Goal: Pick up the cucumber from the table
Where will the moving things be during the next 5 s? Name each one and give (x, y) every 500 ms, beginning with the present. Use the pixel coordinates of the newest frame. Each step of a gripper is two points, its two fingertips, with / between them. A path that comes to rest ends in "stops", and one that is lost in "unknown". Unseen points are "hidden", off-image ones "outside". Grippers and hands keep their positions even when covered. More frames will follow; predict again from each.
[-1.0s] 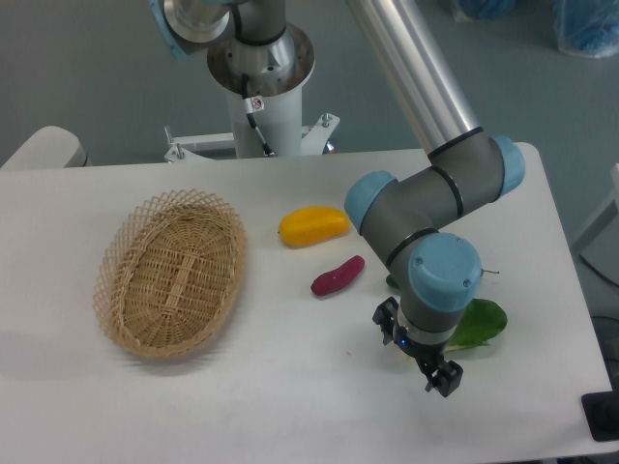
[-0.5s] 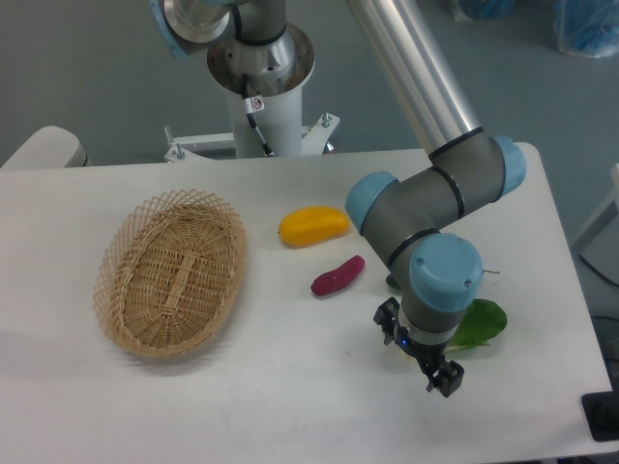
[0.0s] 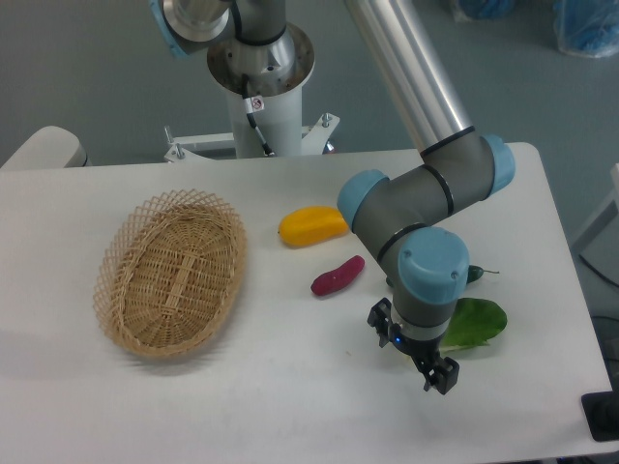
dark green cucumber: (435, 277) (435, 277) (435, 277) (435, 277) (435, 277) (435, 277) (449, 276) (455, 292) (449, 312) (441, 323) (437, 326)
gripper: (428, 384)/(387, 344) (433, 370)/(390, 332) (447, 327)/(416, 284) (440, 305)/(418, 260) (419, 298)/(401, 253) (407, 292)/(395, 260) (411, 289)/(405, 276) (435, 299)/(429, 285) (418, 338)/(409, 324) (417, 352)/(405, 339) (410, 356)/(398, 342)

